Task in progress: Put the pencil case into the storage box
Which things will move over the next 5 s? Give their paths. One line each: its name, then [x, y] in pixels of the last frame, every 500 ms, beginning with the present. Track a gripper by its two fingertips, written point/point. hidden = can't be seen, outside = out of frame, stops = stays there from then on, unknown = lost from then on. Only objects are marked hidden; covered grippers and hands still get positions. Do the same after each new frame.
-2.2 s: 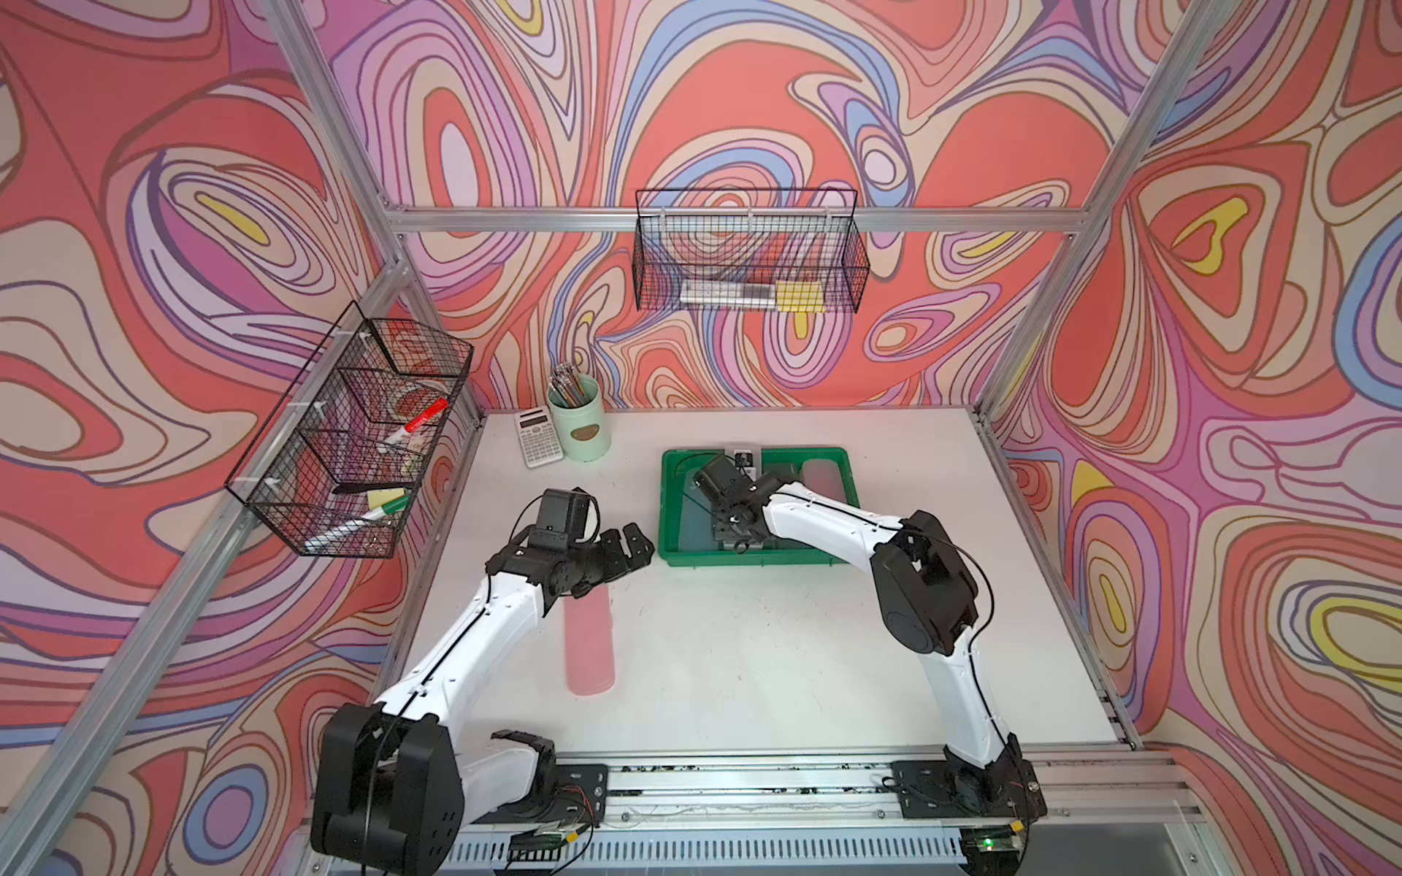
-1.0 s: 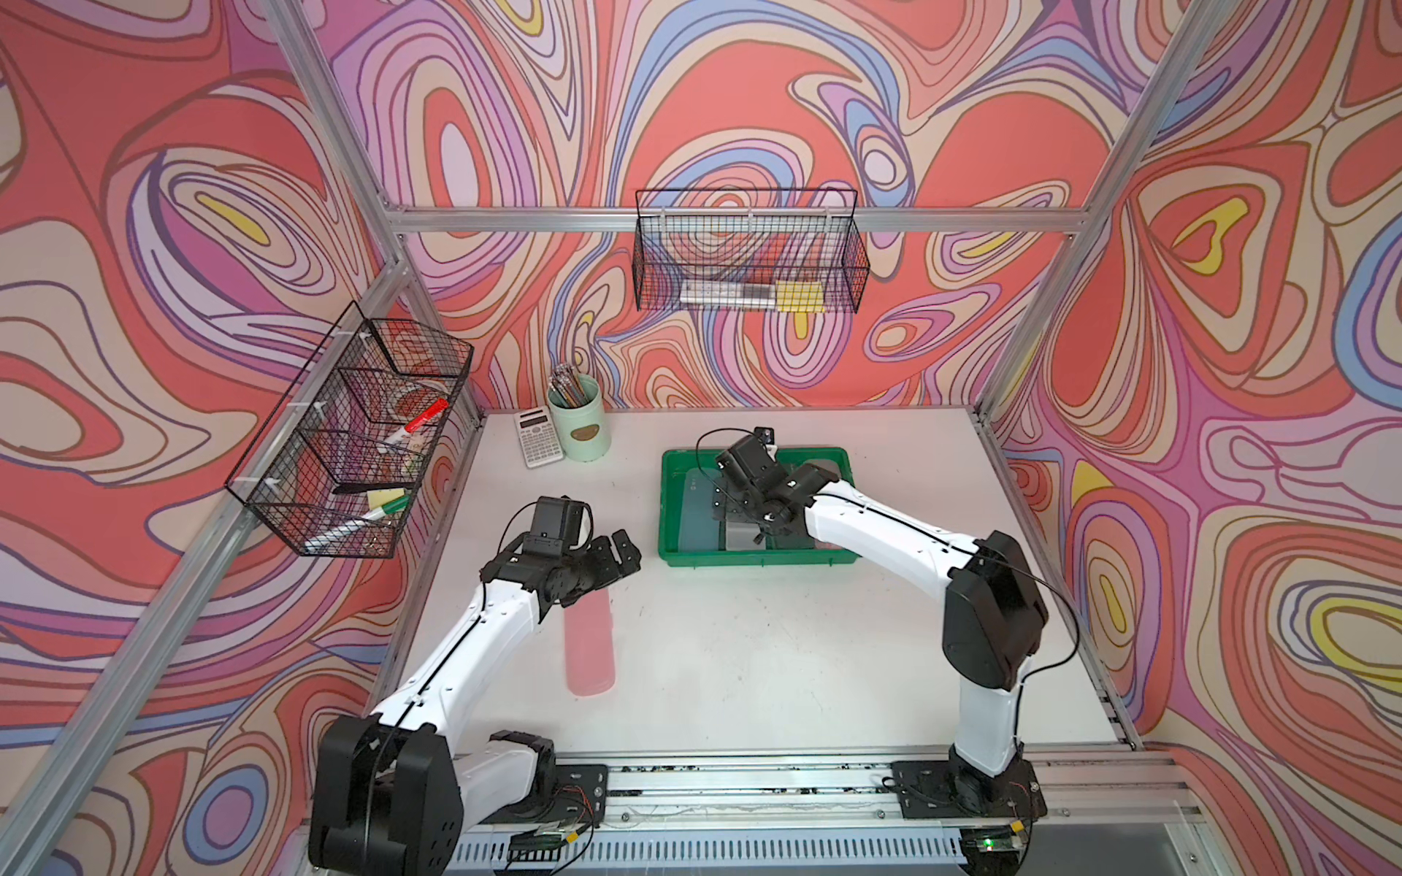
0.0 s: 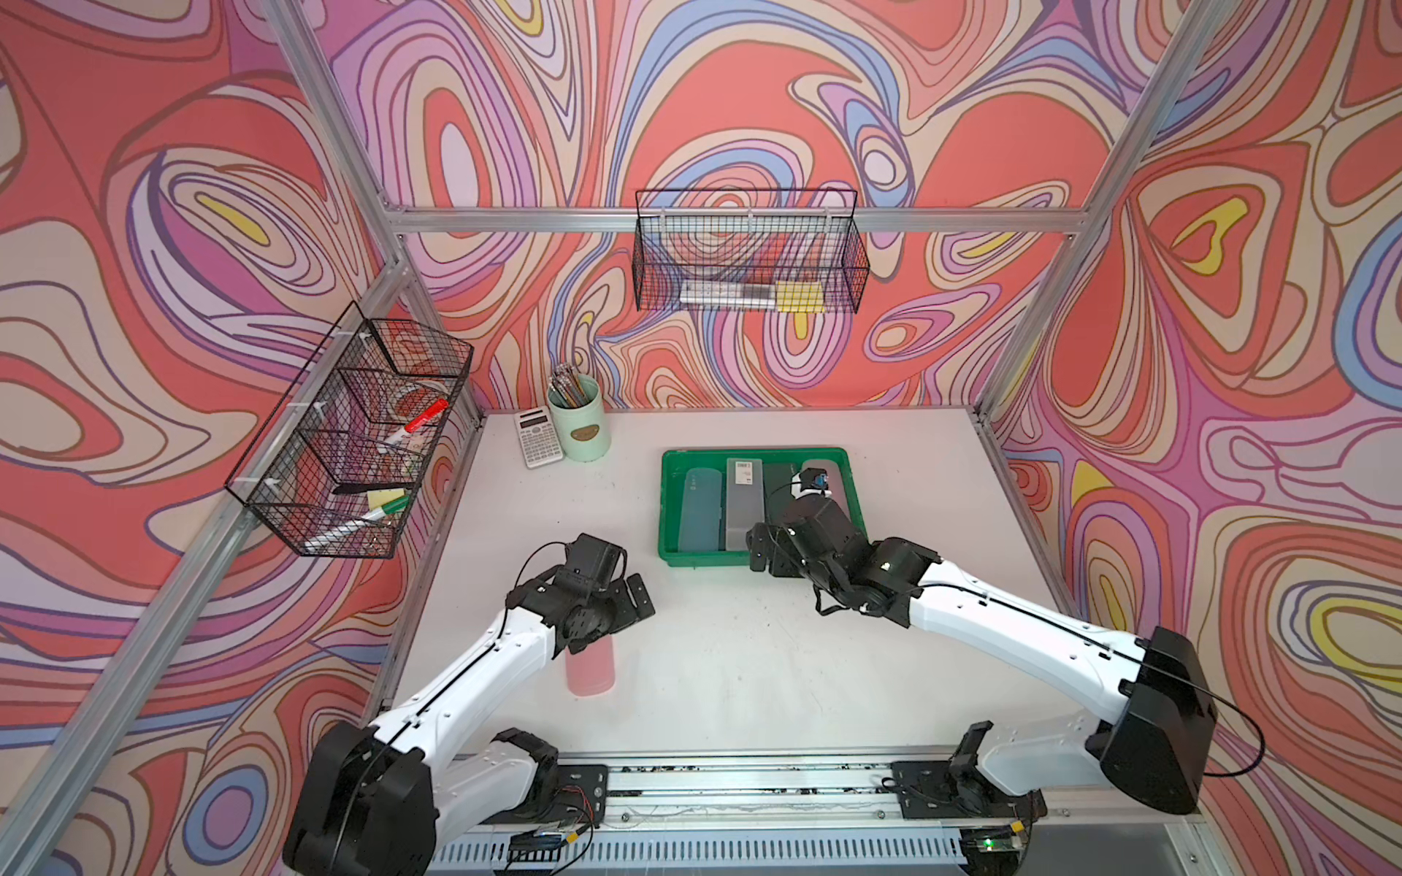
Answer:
pink pencil case: [589, 631] [589, 631] [595, 629] [596, 629] [597, 628] [603, 625] [610, 623] [611, 608] [636, 550] [703, 475] [705, 491]
robot's left gripper: [601, 625]/[649, 598] [550, 642]/[598, 607] [579, 651]/[623, 618] [544, 575]/[593, 544] [503, 582]/[546, 541] [499, 578]/[544, 538] [497, 577]/[543, 538] [503, 573]/[547, 533] [509, 549]/[557, 511] [568, 521]/[620, 496] [569, 497]/[623, 480]
robot's right gripper: [750, 536]/[805, 537] [714, 540]/[766, 536] [704, 565]/[756, 559] [647, 597]/[700, 581] [580, 673]/[633, 644] [578, 674]/[630, 646] [597, 666]/[638, 647] [611, 665]/[652, 643] [614, 608]/[659, 589] [681, 504]/[723, 503] [684, 519]/[723, 519]

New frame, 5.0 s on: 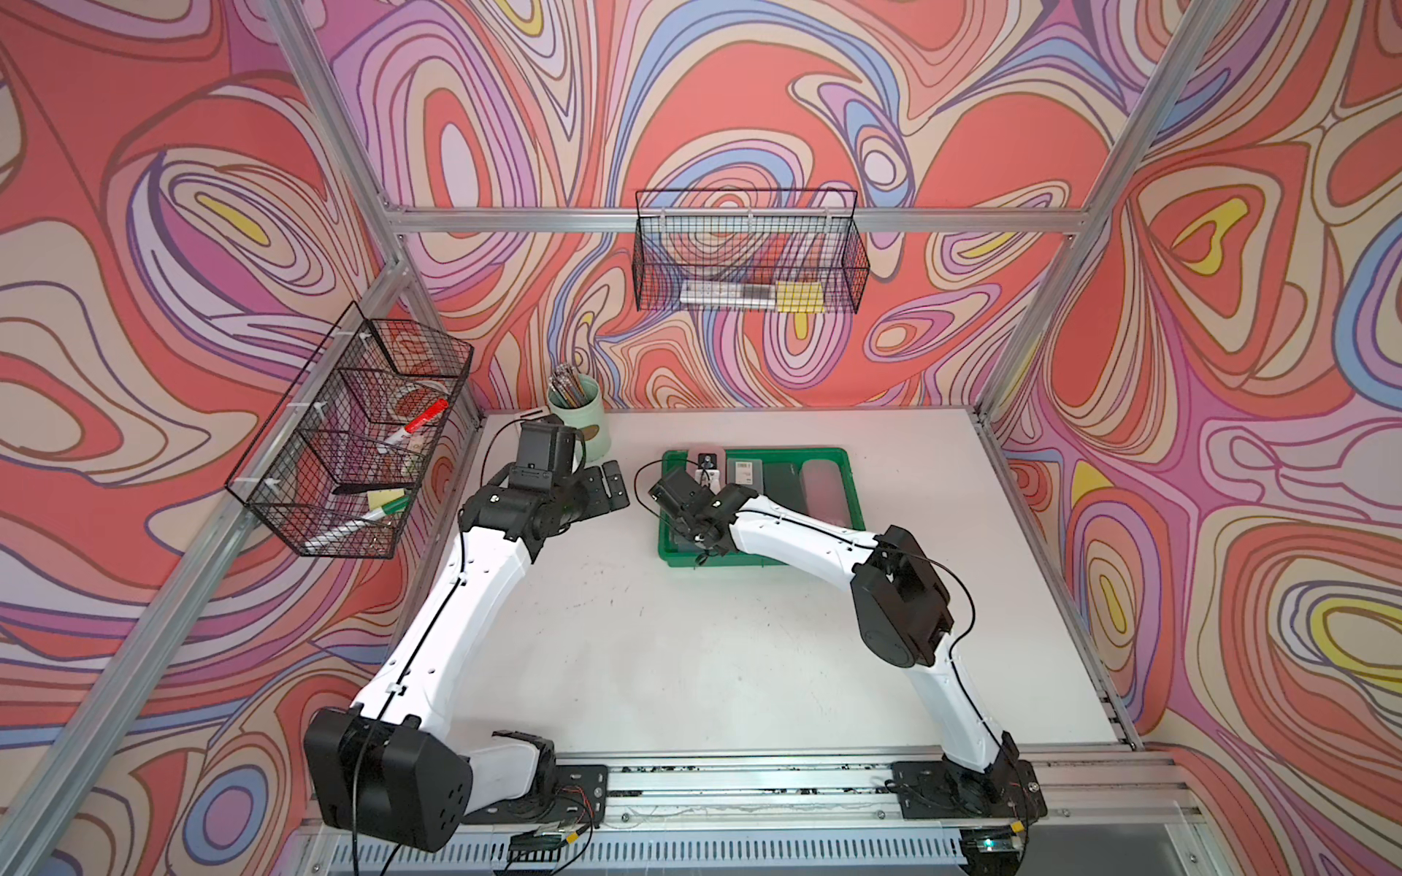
robot's left gripper: [569, 497]/[623, 480] [573, 499]/[627, 482] [574, 499]/[627, 482] [574, 499]/[627, 482] [574, 500]/[627, 483] [575, 500]/[628, 484] [576, 501]/[629, 484] [573, 505]/[626, 488] [567, 513]/[622, 503] [548, 530]/[604, 526] [543, 540]/[597, 537]
robot's right gripper: [684, 519]/[723, 519] [684, 523]/[722, 523] [681, 529]/[723, 529] [679, 513]/[730, 513] [683, 489]/[733, 489] [686, 507]/[735, 502] [698, 510]/[747, 503] [718, 510]/[768, 509] [744, 480]/[799, 482] [891, 499]/[951, 508] [897, 516]/[952, 522]

